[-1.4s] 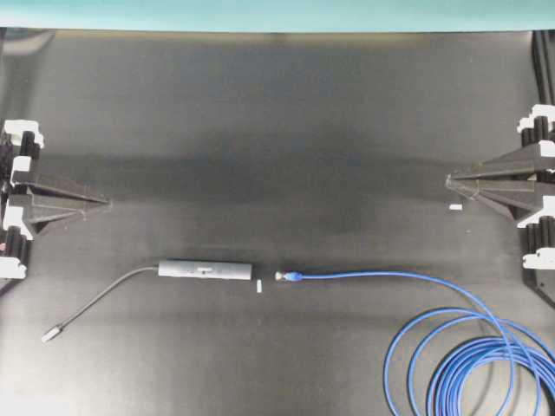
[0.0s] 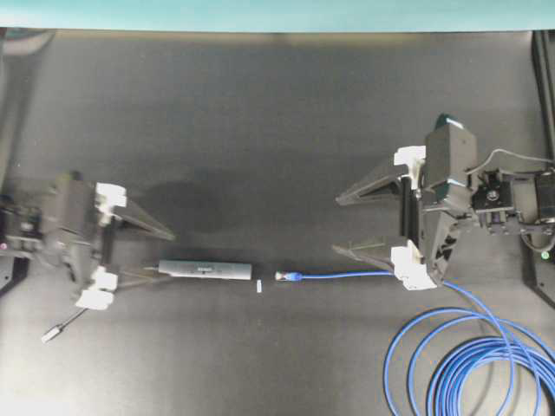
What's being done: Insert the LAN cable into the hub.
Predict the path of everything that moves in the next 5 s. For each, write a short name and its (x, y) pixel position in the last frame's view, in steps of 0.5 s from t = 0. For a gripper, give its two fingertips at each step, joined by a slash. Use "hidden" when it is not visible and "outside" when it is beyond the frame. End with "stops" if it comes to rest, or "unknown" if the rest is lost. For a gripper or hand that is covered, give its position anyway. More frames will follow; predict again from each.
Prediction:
gray USB hub: (205, 270) (205, 270) (205, 267) (201, 261) (196, 255) (193, 254) (193, 254) (193, 254) (196, 253) (200, 253) (204, 252)
left gripper: (175, 237)/(169, 278) (213, 249)/(211, 287) (226, 253)/(224, 280) (223, 249)/(222, 272) (217, 244)/(218, 265) (215, 244)/(216, 265) (215, 244)/(216, 265) (214, 244)/(215, 265) (217, 243)/(218, 265) (221, 242)/(222, 264) (226, 242)/(226, 264)
right gripper: (336, 200)/(331, 248) (336, 197)/(331, 244) (336, 197)/(331, 243) (332, 215)/(328, 259) (324, 236)/(321, 278) (304, 247)/(302, 288) (288, 264)/(287, 286) (288, 271)/(288, 285) (278, 265)/(278, 276) (266, 255)/(266, 267) (260, 250)/(260, 261)

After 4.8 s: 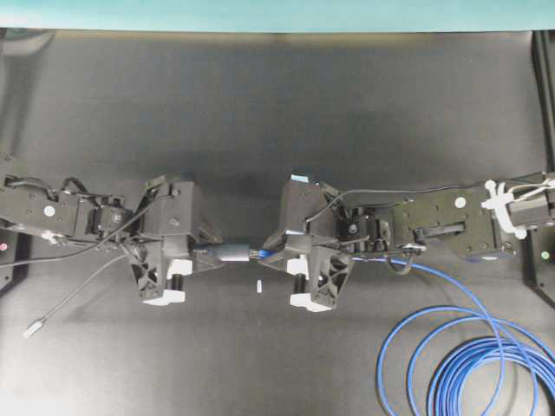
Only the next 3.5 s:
gray USB hub: (202, 252) (206, 252) (210, 253) (213, 253) (210, 255) (206, 256) (208, 261) (210, 263)
left gripper: (224, 242)/(224, 263) (228, 242)/(228, 264) (232, 243)/(232, 264) (235, 244)/(235, 265) (232, 245)/(232, 266) (230, 246)/(230, 267) (229, 238)/(228, 273) (214, 217)/(209, 262)
right gripper: (259, 250)/(259, 261) (260, 250)/(260, 261) (261, 250)/(261, 262) (265, 250)/(264, 265) (285, 247)/(283, 275) (305, 244)/(301, 286) (312, 244)/(307, 290) (330, 234)/(327, 283)

